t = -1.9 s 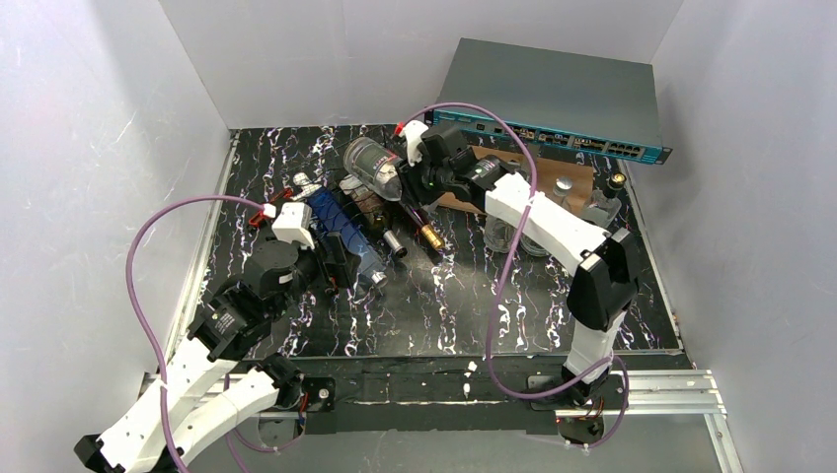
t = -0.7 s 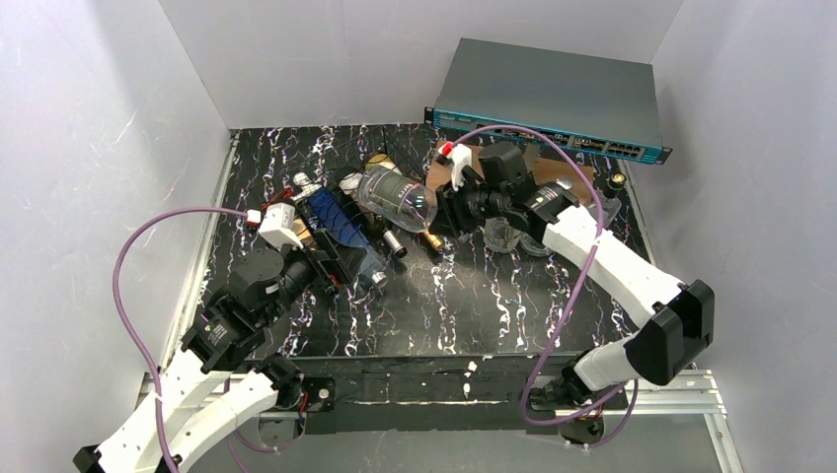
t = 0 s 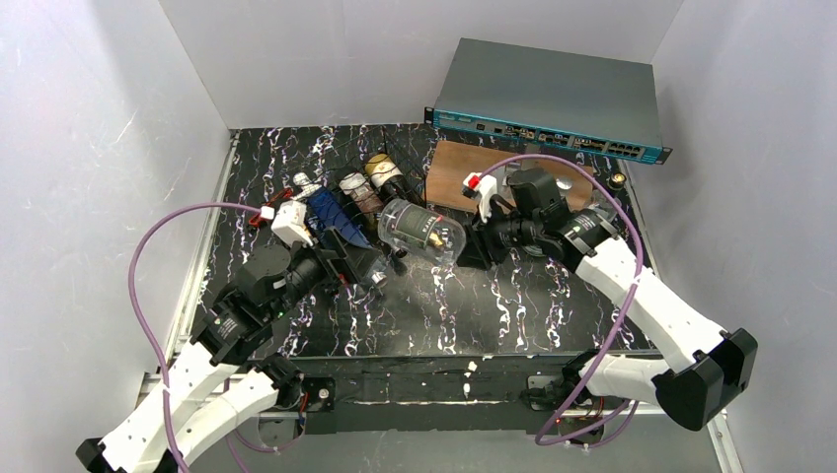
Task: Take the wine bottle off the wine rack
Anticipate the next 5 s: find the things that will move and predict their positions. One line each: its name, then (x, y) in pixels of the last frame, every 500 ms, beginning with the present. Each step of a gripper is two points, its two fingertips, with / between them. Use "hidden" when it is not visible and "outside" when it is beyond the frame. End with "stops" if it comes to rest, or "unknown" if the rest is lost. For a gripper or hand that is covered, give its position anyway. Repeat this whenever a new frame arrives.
clear glass bottle: (425, 234) (442, 257) (456, 270) (463, 275) (467, 275) (466, 277) (465, 279) (463, 281) (461, 283) (459, 284) (453, 284)
robot's left gripper: (346, 250)/(376, 251) (359, 255)/(387, 257) (365, 262)/(392, 265) (363, 266)/(390, 270) (356, 268)/(384, 275) (351, 271)/(379, 280) (351, 277)/(379, 286) (350, 283)/(377, 292) (368, 288)/(394, 301) (375, 291)/(399, 310) (378, 288)/(402, 307)
robot's right gripper: (457, 260)/(465, 250) (475, 283)/(483, 271) (497, 290)/(503, 277) (511, 292)/(515, 277) (517, 283)/(519, 267) (524, 269)/(524, 253) (522, 267)/(518, 251) (512, 259)/(507, 243) (509, 264)/(503, 249) (504, 266)/(498, 251) (498, 263)/(490, 240)

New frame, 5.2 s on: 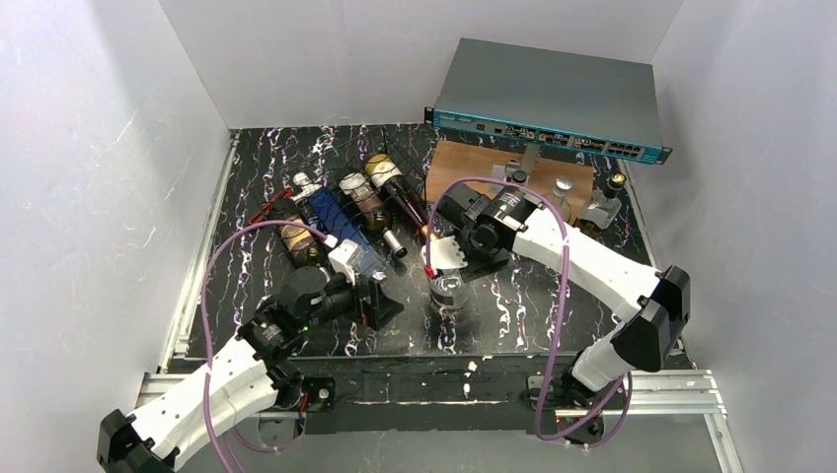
clear glass bottle: (450, 284) (446, 282) (447, 281) (447, 282) (449, 281) (455, 273) (463, 257) (463, 240) (465, 224) (468, 209) (469, 208)
robot's left gripper: (378, 288)/(403, 307) (382, 290)/(406, 309) (379, 286)/(405, 303) (359, 287)/(387, 297) (348, 295)/(377, 299) (343, 299)/(372, 303) (339, 301)/(368, 304) stops
robot's right gripper: (498, 264)/(489, 240) (492, 274)/(479, 238) (472, 266)/(472, 224) (447, 270)/(457, 239) (440, 257)/(446, 240) (449, 251)/(453, 236) (454, 232)/(461, 218) (452, 212)/(461, 199) (453, 190)/(464, 178) (460, 179)/(475, 168) (462, 165)/(492, 142)

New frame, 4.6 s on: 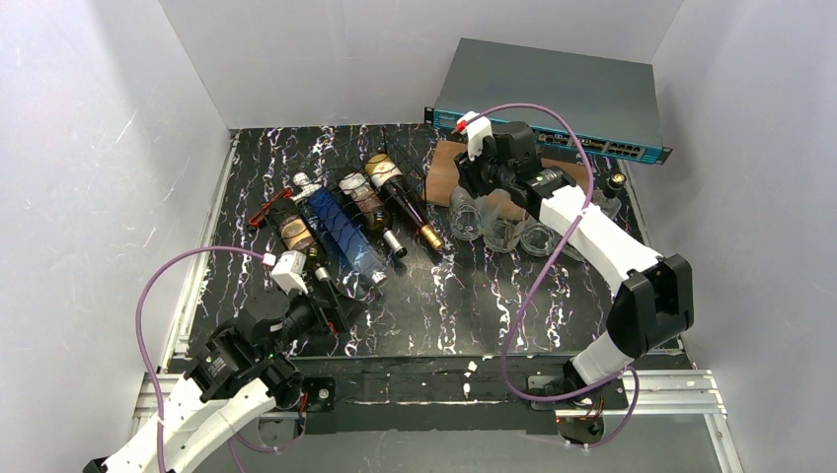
robot's left gripper: (337, 302)/(366, 304) (335, 302)/(364, 304) (332, 301)/(361, 303) (312, 295)/(348, 291) (308, 287)/(341, 277) (312, 282)/(340, 273) (315, 280)/(337, 273) (315, 276)/(334, 269) stops
robot's right gripper: (461, 180)/(474, 170) (461, 164)/(491, 142) (482, 204)/(504, 166) (500, 267)/(515, 233) (500, 274)/(513, 243) stops

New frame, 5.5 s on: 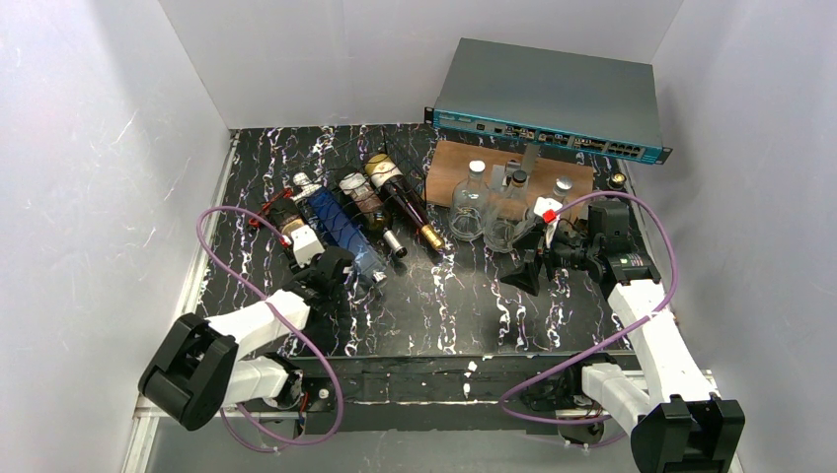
dark wine bottle with tan label: (298, 236) (299, 238) (300, 241) (304, 249) (308, 259) (311, 268) (313, 276) (313, 282) (321, 292) (332, 300) (346, 308)
robot's left gripper: (315, 273)/(327, 267) (317, 272)/(326, 268) (318, 278)/(326, 273) (321, 286)/(330, 282) (322, 299)/(330, 294) (320, 310)/(328, 305) (319, 319)/(326, 315) (319, 327)/(327, 323) (325, 334)/(333, 329) (331, 341)/(340, 337) (338, 351)/(347, 348)
robot's right gripper: (500, 276)/(513, 245) (500, 276)/(513, 245) (500, 276)/(513, 244) (500, 276)/(513, 244) (501, 276)/(514, 244) (501, 276)/(513, 244) (499, 278)/(511, 245) (498, 282)/(508, 247) (494, 289)/(502, 254) (479, 304)/(473, 266) (457, 315)/(438, 277)

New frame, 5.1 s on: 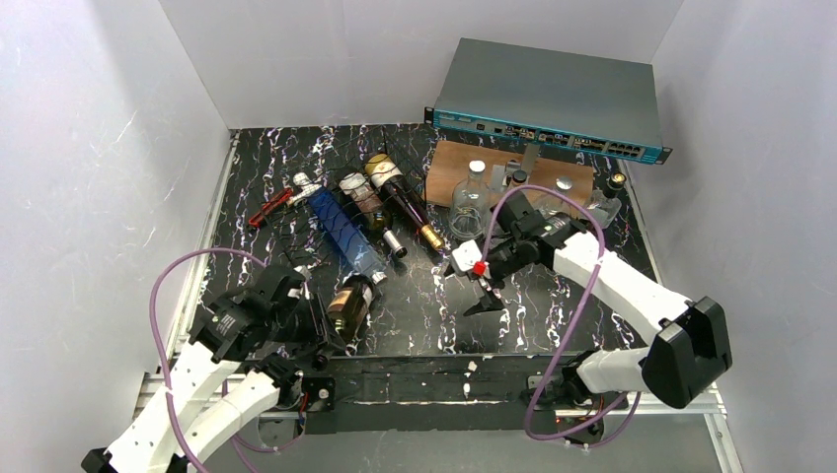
dark wine bottle with tan label: (348, 310) (358, 313) (367, 322) (372, 325) (373, 324) (376, 321) (382, 317) (389, 312) (397, 305) (408, 294) (418, 287)
robot's left gripper: (337, 350)/(345, 347) (341, 352)/(350, 349) (344, 353)/(353, 350) (349, 349)/(358, 347) (356, 345)/(365, 342) (367, 336)/(375, 333) (374, 331)/(384, 326) (378, 324)/(401, 311) (386, 311)/(407, 299) (384, 284)/(405, 282) (381, 269)/(408, 278)
robot's right gripper: (463, 315)/(445, 277) (437, 318)/(418, 280) (402, 338)/(381, 301) (386, 340)/(367, 302) (382, 343)/(366, 304) (385, 336)/(373, 297) (392, 331)/(380, 293) (399, 326)/(388, 290) (407, 317)/(400, 282) (412, 308)/(406, 274) (414, 302)/(410, 269)

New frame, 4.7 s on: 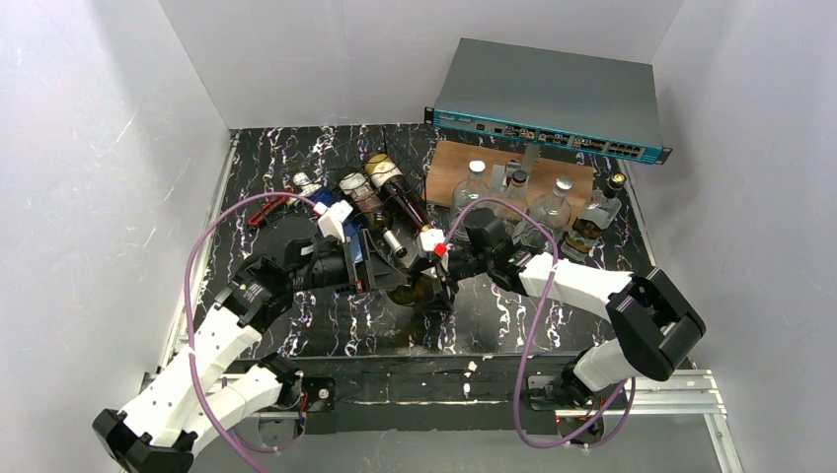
dark wine bottle with tan label: (412, 290) (422, 285) (426, 282) (426, 281) (426, 281) (400, 286) (369, 291) (334, 288) (301, 286) (273, 277) (257, 257)
robot's left gripper: (383, 282)/(404, 281) (382, 269)/(408, 278) (390, 255)/(413, 264) (396, 251)/(412, 258) (400, 248)/(409, 251) (400, 251)/(409, 255) (387, 261)/(396, 265) (337, 255)/(347, 261) (313, 249)/(323, 253) (276, 247)/(288, 249) (230, 224)/(241, 221)
robot's right gripper: (412, 308)/(407, 274) (414, 302)/(410, 269) (416, 296)/(414, 264) (417, 295)/(415, 264) (418, 293)/(416, 262) (422, 297)/(417, 262) (433, 294)/(425, 258) (439, 292)/(430, 255) stops

